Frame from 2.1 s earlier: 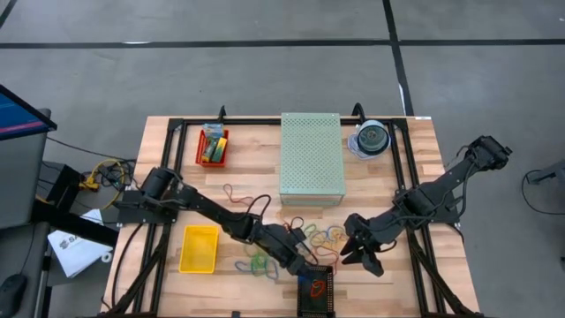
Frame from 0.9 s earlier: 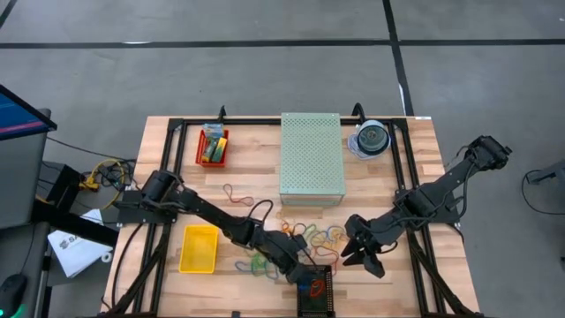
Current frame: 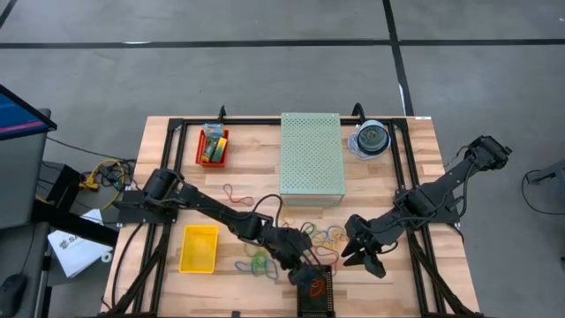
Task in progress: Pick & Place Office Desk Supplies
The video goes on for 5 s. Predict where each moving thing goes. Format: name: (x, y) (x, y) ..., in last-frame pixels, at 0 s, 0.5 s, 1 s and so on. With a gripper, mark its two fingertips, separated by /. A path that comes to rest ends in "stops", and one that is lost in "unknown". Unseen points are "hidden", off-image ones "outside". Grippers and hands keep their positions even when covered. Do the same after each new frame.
robot's left gripper: (307, 276)/(311, 284) (309, 285)/(309, 286) (311, 286)/(313, 290) (311, 289)/(312, 291) (313, 288)/(314, 293) (315, 289)/(316, 296) (315, 291)/(316, 297) (319, 283)/(320, 289) (317, 283)/(319, 289) (299, 286)/(300, 294) (241, 241)/(244, 251)
robot's right gripper: (344, 266)/(343, 258) (344, 266)/(343, 258) (344, 266)/(342, 258) (344, 265)/(342, 257) (344, 269)/(342, 262) (330, 289)/(327, 279) (318, 293)/(315, 278) (320, 299)/(317, 288) (325, 302)/(322, 291) (333, 284)/(331, 273) (339, 242)/(342, 233)

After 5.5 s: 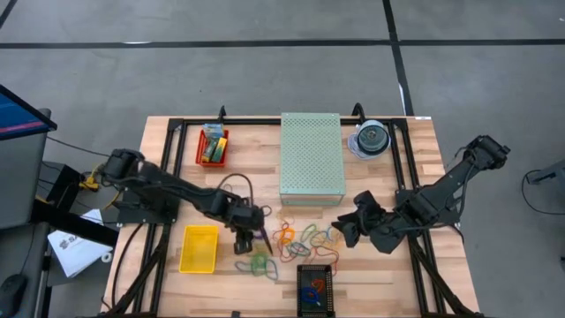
purple hair tie: (259, 234) (259, 234) hidden hidden hidden (275, 242) (290, 256) (304, 276) (311, 284) (313, 283) (315, 281)
robot's left gripper: (252, 230)/(253, 239) (262, 233)/(262, 242) (260, 236)/(260, 245) (261, 236)/(262, 243) (262, 238)/(262, 239) (280, 237)/(280, 237) (292, 257)/(292, 258) (312, 279)/(312, 280) (315, 283)/(314, 287) (310, 286)/(308, 297) (314, 282)/(312, 292)

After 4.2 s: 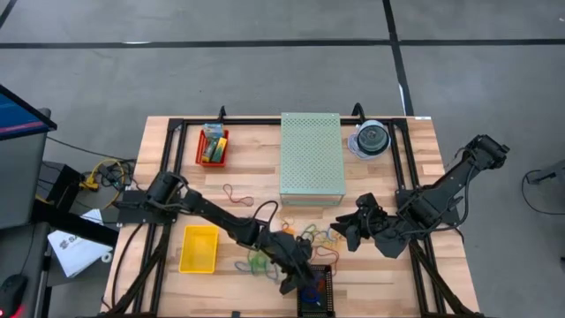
robot's left gripper: (315, 280)/(314, 289) (312, 286)/(309, 297) (312, 283)/(310, 293) (293, 278)/(290, 288) (270, 253)/(267, 263) (267, 259)/(263, 265) (273, 254)/(268, 259) (266, 255)/(261, 260) stops

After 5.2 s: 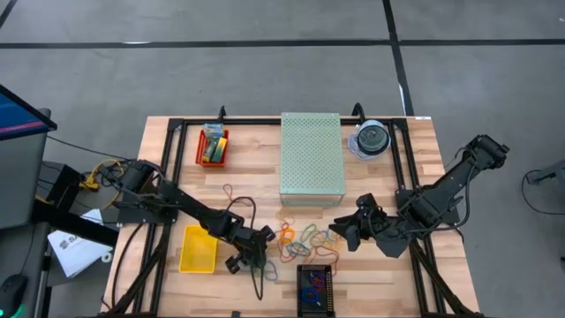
green hair tie: hidden hidden (259, 261) (260, 260) (270, 250) (285, 245) (299, 258) (308, 268) (310, 274) (311, 279) (311, 285)
light blue rubber band: (271, 269) (271, 269) (271, 269) (272, 268) (277, 262) (288, 264) (288, 264) (288, 264) (288, 264) hidden hidden
green rubber band: (260, 267) (260, 267) (260, 267) (261, 265) (266, 257) (268, 255) hidden hidden hidden hidden hidden
robot's left gripper: (265, 258)/(261, 263) (266, 257)/(261, 261) (267, 259)/(262, 263) (267, 260)/(266, 261) (274, 243)/(274, 244) (281, 240)/(281, 240) (302, 252)/(301, 253) (305, 262)/(305, 263) (308, 271)/(308, 271) (308, 278)/(308, 279) (311, 280)/(310, 284)
robot's right gripper: (329, 227)/(334, 222) (329, 227)/(334, 222) (329, 227)/(334, 222) (329, 227)/(333, 223) (329, 227)/(333, 223) (328, 227)/(333, 223) (326, 219)/(331, 215) (324, 210)/(329, 206) stops

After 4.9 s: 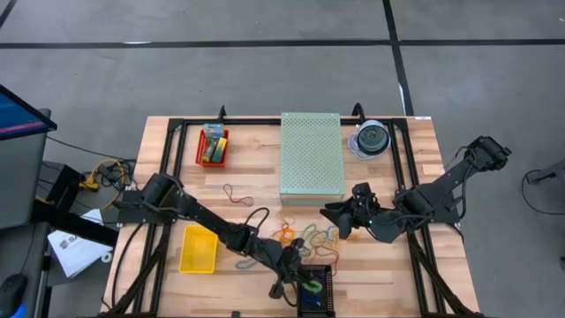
yellow-orange hair tie: (287, 235) (287, 235) (287, 235) (287, 235) hidden hidden hidden hidden (282, 238) (282, 246) hidden
robot's left gripper: (311, 282)/(310, 284) (314, 271)/(311, 280) (279, 259)/(276, 268) (265, 226)/(265, 233) (264, 209)/(265, 217) (260, 203)/(260, 211) (259, 204)/(260, 212) (259, 206)/(259, 214) stops
robot's right gripper: (321, 211)/(325, 206) (322, 215)/(326, 211) (315, 242)/(319, 236) (310, 241)/(315, 235) (291, 235)/(299, 230) (291, 239)/(305, 231) (287, 237)/(301, 230) (288, 233)/(298, 228) (291, 236)/(294, 234) (293, 233)/(293, 233) (296, 225)/(297, 225)

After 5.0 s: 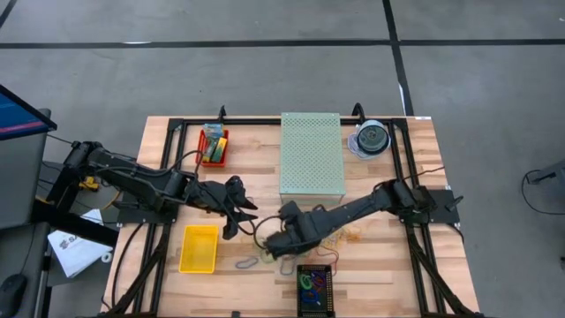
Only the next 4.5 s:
robot's left gripper: (258, 209)/(258, 217) (256, 209)/(256, 217) (255, 211)/(255, 219) (255, 212)/(255, 220) (255, 212)/(255, 220) (238, 218)/(238, 226) (246, 196)/(245, 205) (244, 198)/(243, 205) stops
robot's right gripper: (296, 225)/(297, 225) (307, 246)/(307, 246) (328, 275)/(328, 275) (319, 282)/(323, 280) (327, 275)/(339, 270) (327, 248)/(338, 244) (334, 206)/(344, 199) (337, 211)/(345, 204) (337, 215)/(346, 209) (337, 217)/(346, 210)

